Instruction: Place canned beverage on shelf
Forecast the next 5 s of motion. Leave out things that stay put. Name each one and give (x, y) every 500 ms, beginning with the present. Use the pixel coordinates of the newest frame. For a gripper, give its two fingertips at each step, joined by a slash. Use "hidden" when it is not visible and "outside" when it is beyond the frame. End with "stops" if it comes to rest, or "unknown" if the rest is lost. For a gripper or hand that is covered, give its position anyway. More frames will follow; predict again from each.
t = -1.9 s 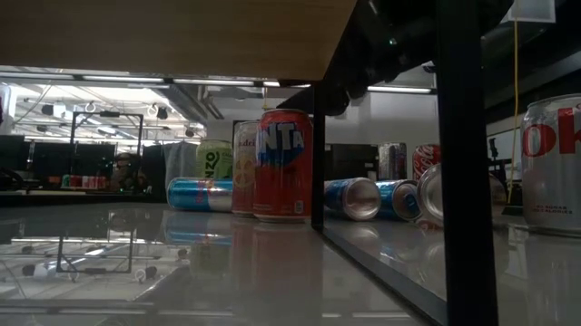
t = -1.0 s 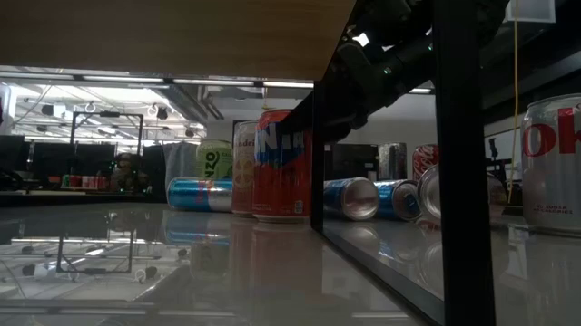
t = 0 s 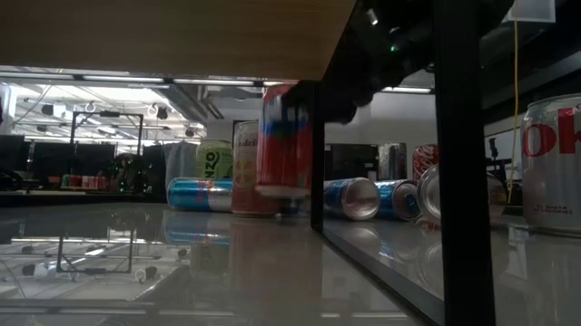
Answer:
orange Fanta can: (285, 142) (289, 60) hidden hidden hidden hidden hidden hidden hidden hidden hidden
black robot gripper: (281, 101)/(290, 116) (285, 24)/(295, 40) outside outside outside outside outside outside outside outside outside

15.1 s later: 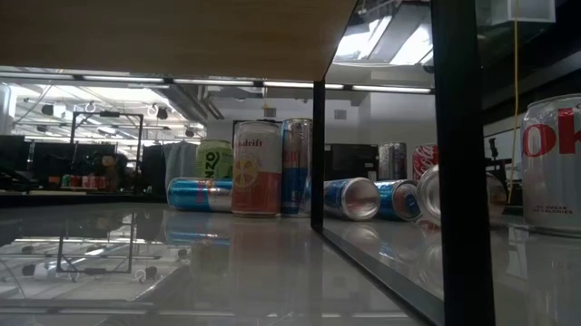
red soda can: (461, 195) (461, 195) (461, 195) (461, 195) (461, 195) (461, 195) (461, 195) (461, 195) (468, 195) (475, 195) (479, 196)
silver Diet Coke can: (561, 165) (561, 165) (561, 165) (561, 165) (561, 165) (561, 165) (561, 165) (563, 165) (573, 165) stops
black robot gripper: outside outside outside outside (421, 93)/(458, 91) (421, 119)/(461, 117) (430, 163)/(478, 158) (437, 174)/(508, 170) (447, 178)/(516, 173) (429, 163)/(475, 162) (430, 174)/(473, 173)

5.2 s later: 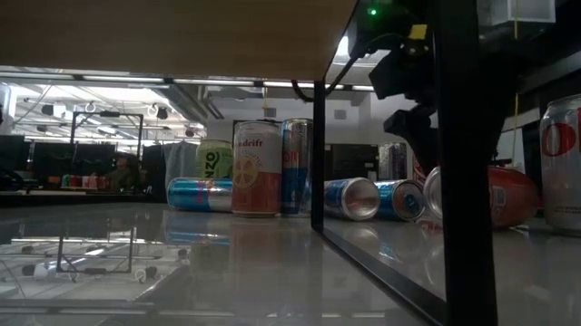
red soda can: (481, 197) (486, 197) (482, 190) (479, 183) (457, 147) (422, 117) (381, 97) (359, 86) (349, 81) (325, 60) (320, 59)
black robot gripper: (433, 182)/(478, 179) (438, 191)/(513, 189) (441, 194)/(506, 193) (444, 196)/(499, 197) (433, 159)/(478, 161) (402, 126)/(440, 131) (362, 103)/(395, 112) (341, 88)/(370, 102) (332, 80)/(360, 98) (309, 61)/(334, 81) (305, 60)/(329, 81)

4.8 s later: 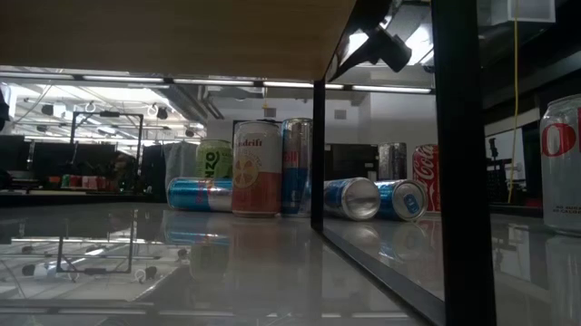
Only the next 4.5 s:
black robot gripper: (303, 60)/(328, 81) (307, 60)/(331, 80) (307, 56)/(332, 76) (302, 50)/(326, 71) (298, 47)/(322, 68) (298, 46)/(321, 67) (298, 46)/(321, 67) (297, 46)/(321, 67) (296, 44)/(320, 65) (294, 42)/(318, 64)

